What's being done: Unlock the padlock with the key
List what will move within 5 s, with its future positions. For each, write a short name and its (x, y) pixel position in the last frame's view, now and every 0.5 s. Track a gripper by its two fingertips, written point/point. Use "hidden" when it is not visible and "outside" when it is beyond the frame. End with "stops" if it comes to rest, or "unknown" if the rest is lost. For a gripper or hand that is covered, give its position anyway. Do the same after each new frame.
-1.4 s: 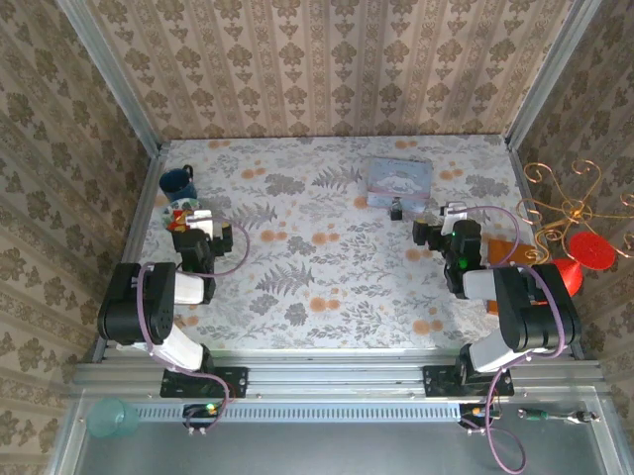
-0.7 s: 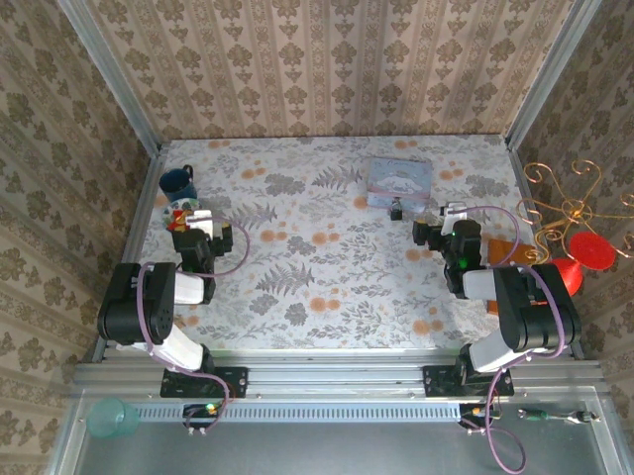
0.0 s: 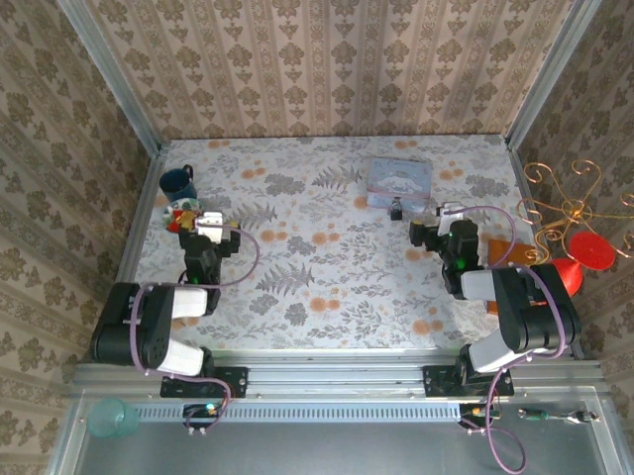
robot's left gripper: (193, 221)/(229, 222) (174, 199)/(215, 191) (173, 240)/(207, 227) (152, 297)/(182, 271) (149, 316)/(170, 284) (174, 317)/(191, 289) (180, 322)/(191, 296) (196, 306)/(211, 291) (236, 277)/(255, 268) (178, 293)/(197, 274) (184, 309)/(204, 288)
robot's right gripper: (418, 221)/(451, 219) (407, 216)/(443, 209) (392, 196)/(424, 190) (361, 242)/(393, 231) (366, 251)/(399, 241) (364, 249)/(397, 240) (368, 246)/(402, 237) (375, 251)/(410, 244) (381, 262)/(415, 258) (383, 264)/(418, 260) (383, 271)/(418, 266)

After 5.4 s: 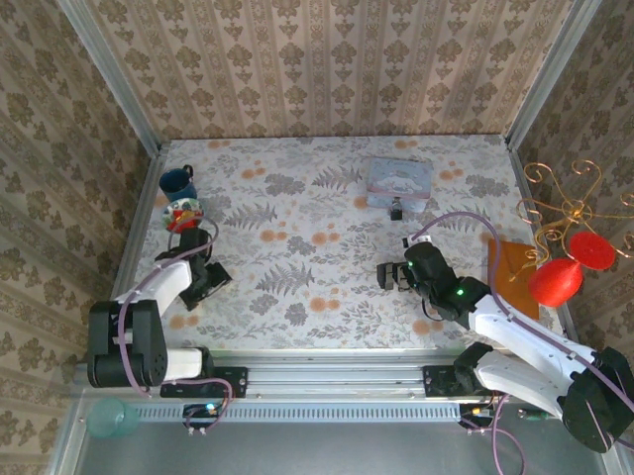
small metal key: hidden hidden hidden hidden hidden hidden hidden hidden hidden (272, 253) (301, 264)
robot's left gripper: (199, 299)/(221, 282) (182, 303)/(204, 285) (189, 314)/(201, 304) (197, 306)/(199, 304) (201, 295)/(202, 295) (186, 305)/(195, 297) (185, 297)/(193, 290) (187, 294)/(191, 290) (196, 286)/(197, 286) (254, 250)/(254, 250) (304, 267)/(304, 267)
robot's right gripper: (384, 268)/(420, 264) (385, 270)/(420, 265) (385, 270)/(420, 266) (385, 270)/(420, 266) (385, 271)/(420, 266) (385, 271)/(420, 266) (385, 271)/(420, 266) (385, 271)/(420, 266) (385, 270)/(420, 266) (361, 260)/(387, 264) (326, 274)/(340, 278)

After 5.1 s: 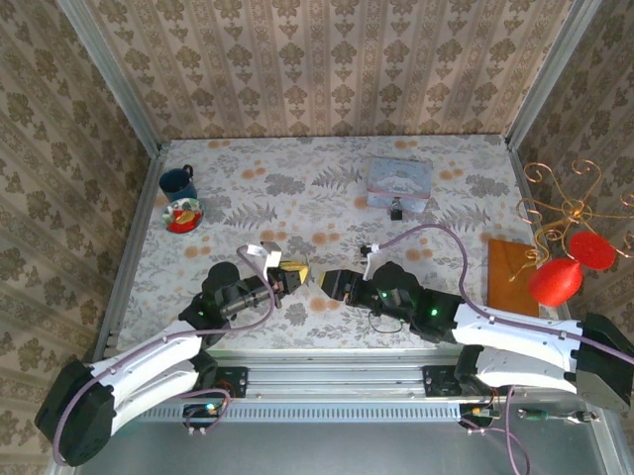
small metal key: (308, 267) (313, 275) (318, 281) (318, 283) (318, 286) (315, 291) (313, 294) hidden hidden hidden hidden
robot's left gripper: (306, 268)/(306, 268) (311, 278)/(311, 278) (315, 285)/(316, 285) (313, 285)/(314, 285) (306, 278)/(314, 289) (290, 271)/(303, 284) (262, 265)/(283, 275) (231, 265)/(255, 268) (230, 268)/(253, 270) (232, 271)/(255, 272) (233, 273)/(256, 274)
robot's right gripper: (322, 277)/(334, 280) (316, 272)/(325, 273) (315, 277)/(323, 277) (317, 279)/(319, 279) (323, 278)/(324, 278) (319, 292)/(319, 291) (314, 302)/(315, 301) (315, 312)/(315, 312) (314, 320)/(319, 312) (320, 318)/(329, 308) (317, 314)/(329, 308)

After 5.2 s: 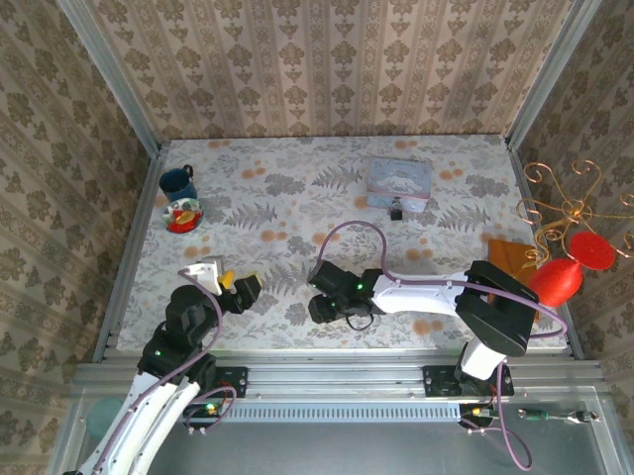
robot's left gripper: (234, 273)/(256, 274) (234, 273)/(256, 274) (234, 273)/(256, 274) (234, 273)/(256, 274) (259, 277)/(273, 276) (287, 284)/(299, 287) (294, 285)/(305, 288) (298, 287)/(311, 291) (303, 285)/(311, 288) (304, 284)/(309, 286) (304, 282)/(304, 282)
robot's right gripper: (316, 312)/(327, 308) (318, 316)/(328, 314) (319, 319)/(326, 317) (320, 320)/(320, 319) (309, 298)/(310, 297) (306, 302)/(306, 302) (305, 296)/(305, 296) (305, 297)/(306, 296) (305, 297)/(306, 297) (306, 295)/(307, 295) (307, 291)/(308, 291)

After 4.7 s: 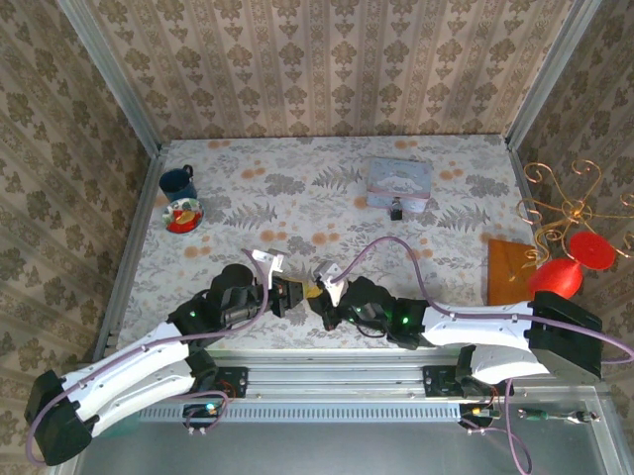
small metal key: (305, 287) (304, 282) (300, 275) (305, 271) (309, 267) (314, 263) (316, 262) (320, 261) (339, 257) (384, 255) (403, 265)
robot's left gripper: (304, 284)/(307, 285) (302, 279)/(303, 279) (295, 268)/(295, 268) (292, 273)/(292, 273) (301, 263)/(301, 263) (312, 258)/(312, 258) (312, 253)/(312, 254) (313, 250)/(313, 250) (305, 246)/(317, 254) (323, 230)/(344, 230) (369, 222)/(388, 221)
robot's right gripper: (308, 293)/(308, 293) (307, 288)/(307, 288) (310, 281)/(318, 274) (306, 294)/(314, 285) (321, 266)/(330, 261) (316, 265)/(321, 262) (320, 266)/(322, 264) (321, 266)/(321, 265) (343, 254)/(344, 254) (393, 261)/(393, 261) (407, 274)/(408, 274)

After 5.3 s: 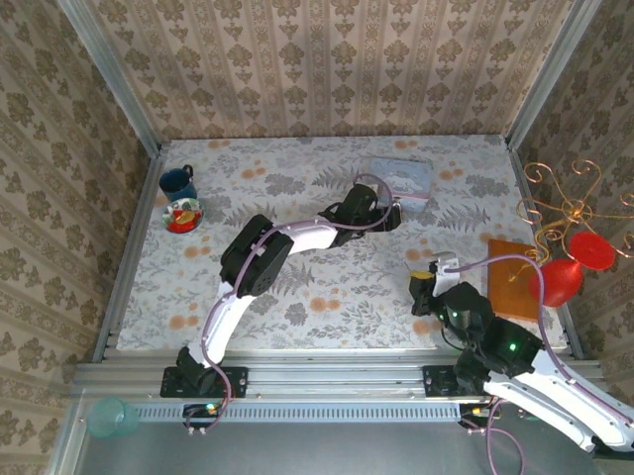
small metal key: (408, 267) (410, 268) (398, 274) (386, 281) (365, 284) (343, 287) stops
small black padlock: (396, 211) hidden hidden hidden hidden hidden hidden (333, 275) stops
light blue tin box: (399, 183) (399, 183) (368, 194) (336, 205) (327, 222) (323, 242) (324, 248) stops
robot's left gripper: (379, 217)/(397, 216) (390, 210)/(400, 209) (387, 212)/(391, 212) (334, 228)/(337, 227) (318, 268)/(321, 267) (321, 279)/(324, 278) (332, 277)/(334, 275) stops
robot's right gripper: (412, 273)/(412, 273) (415, 273)/(415, 273) (411, 276)/(411, 275) (392, 284)/(393, 284) (363, 301)/(363, 301) (343, 297)/(343, 297) (342, 291)/(342, 291) stops

